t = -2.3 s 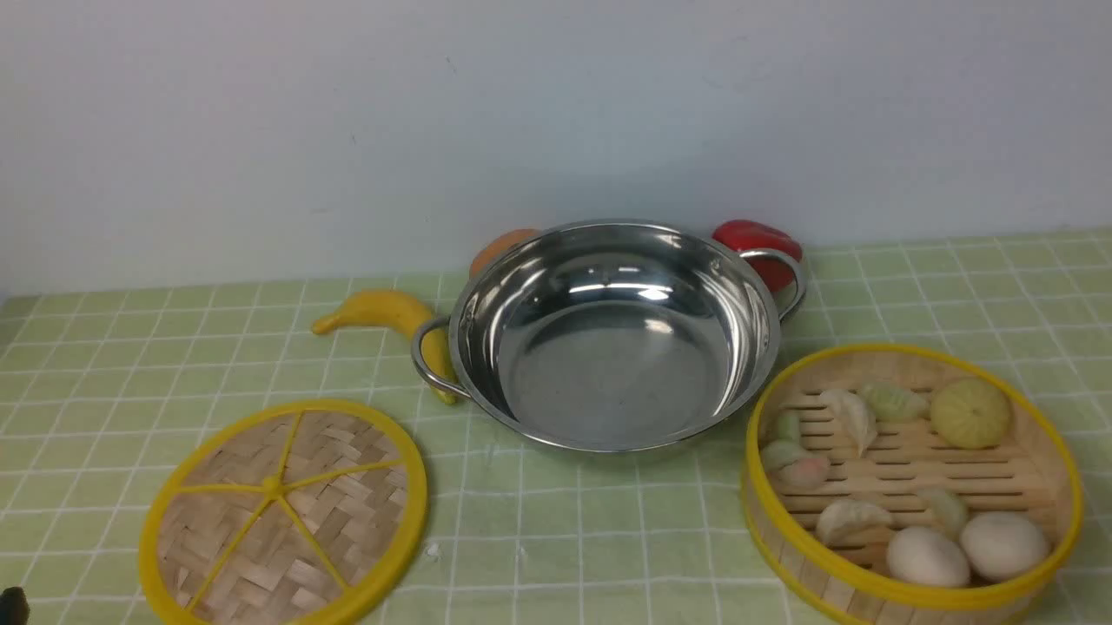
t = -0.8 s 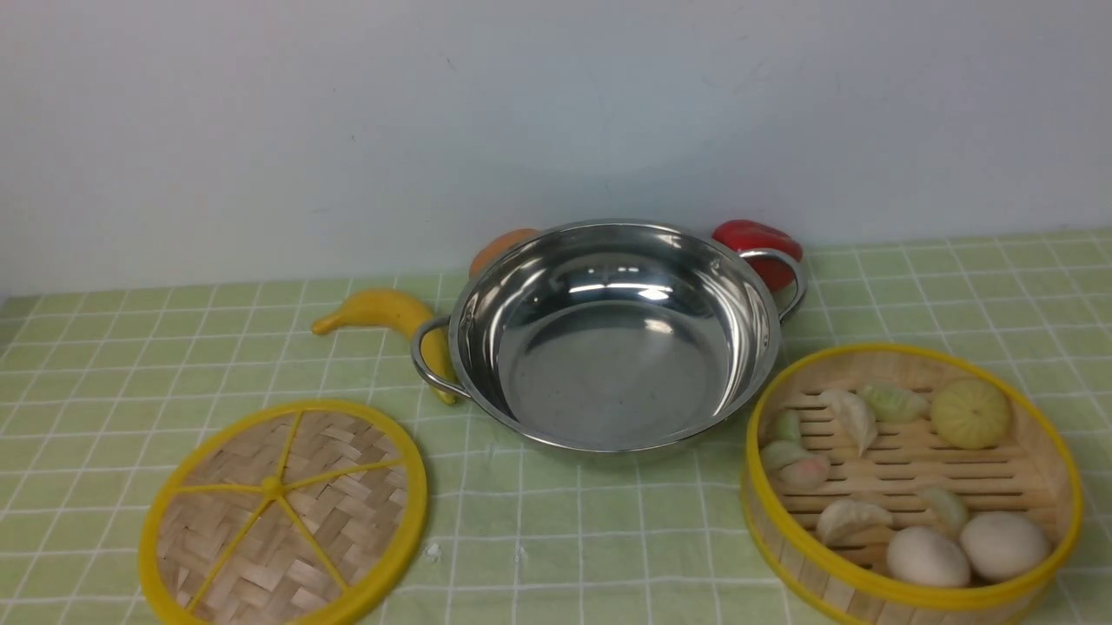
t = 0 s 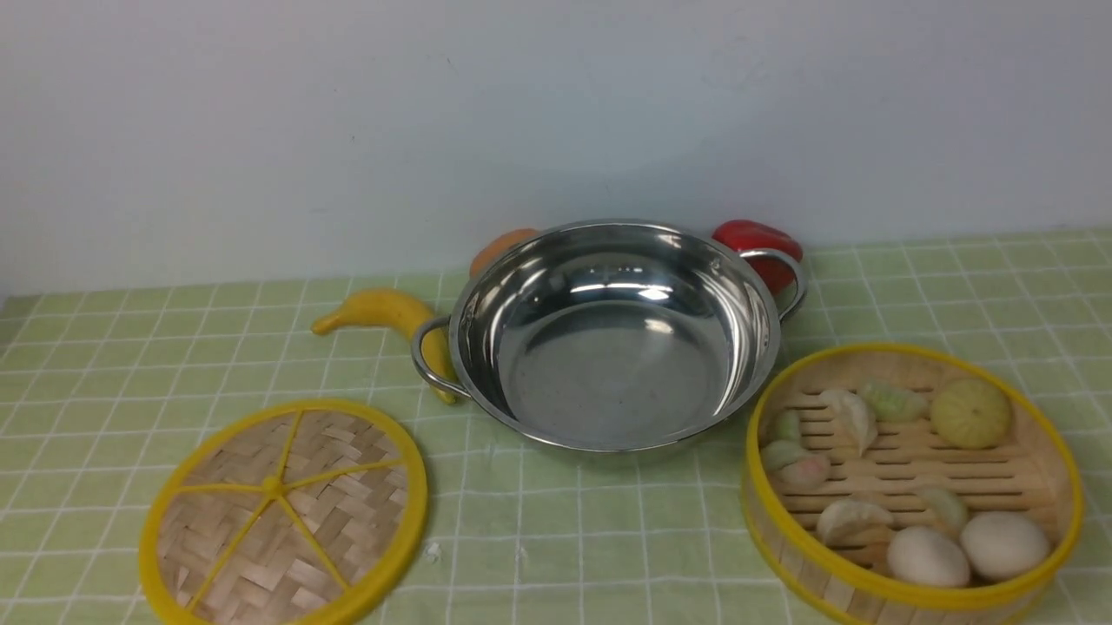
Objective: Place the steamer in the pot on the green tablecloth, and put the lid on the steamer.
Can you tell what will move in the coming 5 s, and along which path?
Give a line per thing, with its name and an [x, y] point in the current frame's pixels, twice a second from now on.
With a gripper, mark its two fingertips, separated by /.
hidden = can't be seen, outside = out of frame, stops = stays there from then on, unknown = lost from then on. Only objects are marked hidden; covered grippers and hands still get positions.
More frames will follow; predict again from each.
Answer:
bamboo steamer with dumplings: [910, 488] [910, 488] [910, 488] [902, 460] [861, 320] [802, 223] [667, 298] [611, 332] stops
robot's left gripper: outside [17, 533]/[70, 521] [129, 563]/[173, 556] [131, 555]/[174, 548] [131, 556]/[174, 548] [131, 555]/[174, 548] [131, 555]/[174, 548] [131, 548]/[174, 541] [141, 496]/[181, 489] [247, 441]/[283, 444] [252, 478]/[287, 482]
robot's right gripper: outside outside [1075, 462]/outside [1051, 490]/[1069, 491] outside [884, 188]/[894, 187] [725, 271]/[732, 270] [712, 305]/[724, 303] [688, 254]/[750, 246] [781, 47]/[867, 29] [1083, 7]/outside

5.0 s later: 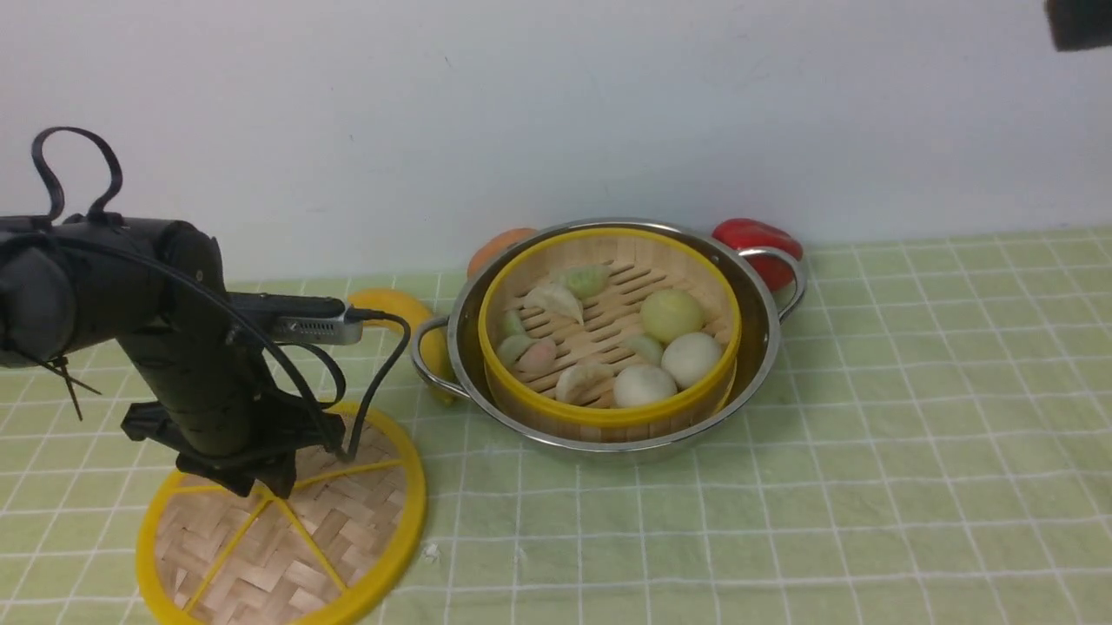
woven lid with yellow rim: [283, 517] [240, 496] [431, 170] [530, 246] [610, 308] stops
robot's left gripper: [252, 478]/[287, 482] [228, 456]/[247, 458] [405, 139]/[425, 143] [603, 259]/[619, 265] [599, 264]/[615, 271] [598, 269]/[613, 276] [550, 211]/[622, 244] outside [329, 88]/[329, 88] [324, 290]/[324, 291] [305, 277]/[312, 279]
robot's right gripper: [1083, 7]/outside outside outside outside outside outside outside outside outside outside outside

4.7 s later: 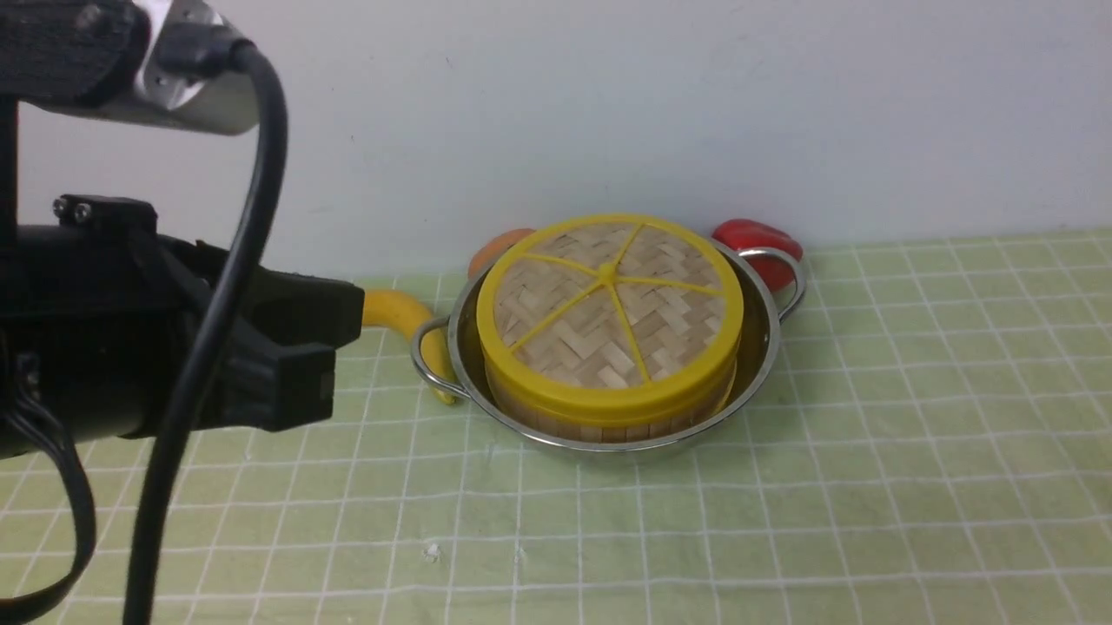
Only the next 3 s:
robot's left gripper: [335, 301]/[337, 302] [212, 227]/[219, 229] [21, 570]/[33, 570] [13, 585]/[32, 585] stops

